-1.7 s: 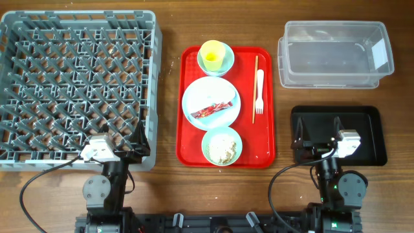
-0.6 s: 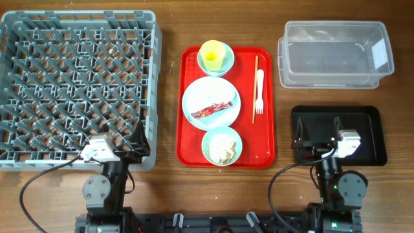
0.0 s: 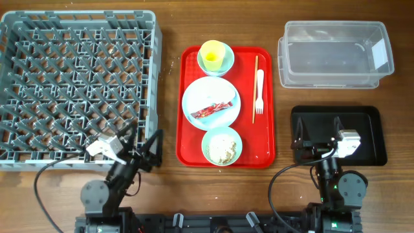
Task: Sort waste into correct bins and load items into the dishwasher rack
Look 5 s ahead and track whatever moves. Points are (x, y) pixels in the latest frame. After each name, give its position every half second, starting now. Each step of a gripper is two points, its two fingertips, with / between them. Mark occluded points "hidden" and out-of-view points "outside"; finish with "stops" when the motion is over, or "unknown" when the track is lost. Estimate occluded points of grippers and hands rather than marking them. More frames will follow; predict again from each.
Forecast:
robot's left gripper: (136, 122)/(160, 129) (151, 124)/(167, 143) (139, 112)/(173, 110) (186, 106)/(222, 111) (200, 86)/(235, 93) (209, 80)/(236, 86) (216, 88)/(232, 92) (220, 89)/(238, 93) (219, 91)/(237, 95) (217, 91)/(233, 94) (213, 74)/(235, 78)

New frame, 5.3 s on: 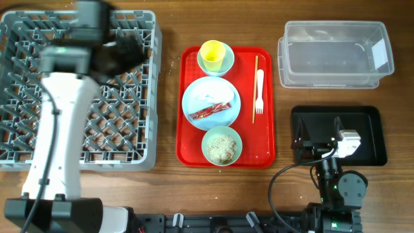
crumpled white napkin: (214, 93) (214, 93) (214, 93) (214, 93) (213, 93) (212, 94) (211, 94) (230, 82) (304, 40) (327, 71) (327, 71)
robot's left gripper: (106, 73)/(138, 55) (52, 110)/(74, 79) stops
robot's right gripper: (301, 118)/(335, 118) (299, 119)/(292, 122) (294, 77)/(309, 87) (211, 89)/(243, 87) (213, 101)/(229, 102) (213, 91)/(224, 93) (217, 91)/(223, 92) (219, 76)/(219, 76) (335, 32)/(336, 33) (285, 39)/(309, 53) (207, 102)/(227, 113)

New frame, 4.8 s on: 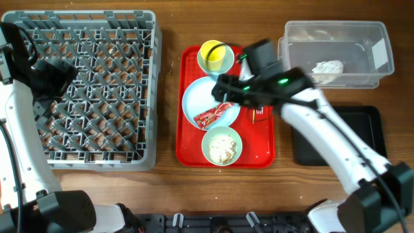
red wrapper: (213, 114) (213, 114) (212, 112) (213, 110) (303, 55) (312, 51) (309, 54) stops
robot's right gripper: (215, 91)/(240, 97) (207, 104)/(223, 116) (211, 105)/(217, 110) (213, 105)/(214, 106) (319, 35)/(319, 35) (311, 30)/(333, 51) (245, 77)/(267, 81) (251, 90)/(258, 91) stops

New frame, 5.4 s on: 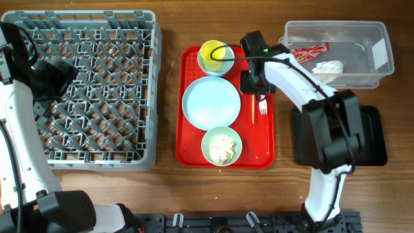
wooden chopstick: (254, 89) (154, 52) (139, 91) stops
white plastic fork: (262, 93) hidden (262, 93) (262, 93) (262, 93) (238, 70) (213, 48) (161, 68) (139, 94) (146, 100) (146, 100)
robot's right gripper: (254, 91)/(254, 91) (156, 56)/(156, 56) (129, 78)/(142, 82) (246, 51)/(262, 57) (261, 91)/(271, 92) (261, 92)/(265, 92) (244, 71)/(245, 71) (130, 79)/(132, 79) (133, 81)/(144, 84) (276, 42)/(302, 65) (321, 50)/(348, 76)

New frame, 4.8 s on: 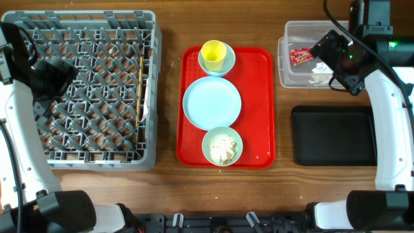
light green bowl: (222, 146) (222, 146) (222, 146) (222, 146) (222, 146) (222, 146) (222, 146) (222, 146) (223, 146) (237, 149) (269, 124)
rice and food scraps: (222, 149) (222, 149) (222, 149) (222, 149) (222, 149) (222, 149) (222, 149) (222, 149) hidden hidden (267, 127)
robot's left gripper: (53, 110)/(75, 79) (98, 95)/(111, 62) (212, 103)/(247, 100) (213, 118)/(240, 117) (199, 133)/(230, 132) (87, 126)/(112, 98) (77, 130)/(100, 99) stops
robot's right gripper: (319, 53)/(346, 79) (321, 50)/(348, 76) (321, 50)/(348, 76) (321, 50)/(348, 76) (321, 50)/(348, 76) (320, 42)/(347, 69) (213, 111)/(244, 114) (194, 153)/(215, 148) (200, 158)/(207, 156) (220, 156)/(220, 155) (254, 123)/(254, 123)

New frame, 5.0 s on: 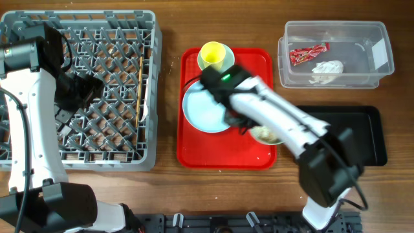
light green bowl: (269, 124) (333, 119) (340, 124) (338, 125) (342, 122) (345, 119) (346, 115) (342, 107) (317, 105) (280, 121) (242, 138)
rice and food scraps: (267, 127) (333, 121) (344, 131) (341, 137) (342, 143) (346, 146) stops
robot's right gripper: (254, 123)/(254, 123) (325, 101)/(326, 101) (338, 112)/(338, 112) (339, 111)/(339, 111) (353, 112)/(353, 112) (356, 107)/(356, 107) (359, 103)/(359, 104) (356, 105)/(355, 105) (286, 101)/(286, 101) (204, 144)/(205, 144) (194, 133)/(228, 133)

